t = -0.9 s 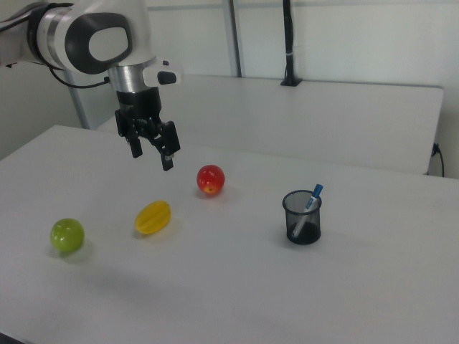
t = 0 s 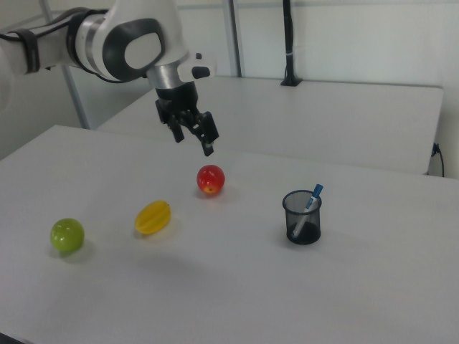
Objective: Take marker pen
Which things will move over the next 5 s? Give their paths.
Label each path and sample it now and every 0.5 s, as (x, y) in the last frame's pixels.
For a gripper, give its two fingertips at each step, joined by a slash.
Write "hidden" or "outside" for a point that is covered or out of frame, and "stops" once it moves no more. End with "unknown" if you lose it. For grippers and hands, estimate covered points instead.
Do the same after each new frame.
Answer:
blue and white marker pen: (307, 211) (307, 211) (307, 211) (307, 211) (307, 211) (307, 211) (307, 211) (297, 191) (286, 169) (274, 151) (243, 185)
gripper: (212, 153)/(185, 141) (257, 164)/(232, 152) (309, 174)/(288, 161) (333, 177)/(314, 165) (334, 185)/(317, 174) (334, 191)/(318, 180) (328, 198)/(316, 190) (324, 191)/(319, 188) (323, 145)/(318, 142) (287, 130)/(282, 127) (224, 174)/(219, 172)

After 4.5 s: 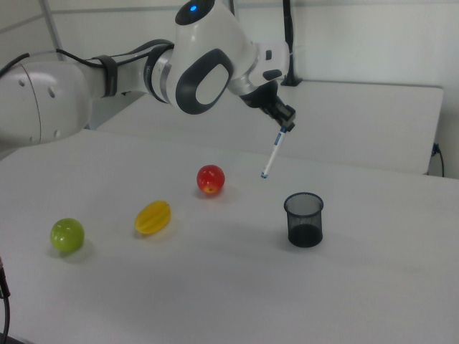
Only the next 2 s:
blue and white marker pen: (276, 148) (245, 183) (215, 217) (190, 245) (191, 249)
gripper: (291, 127)/(286, 125) (227, 170)/(223, 168) (208, 215)/(203, 213) (206, 230)/(200, 228) (212, 222)/(194, 218)

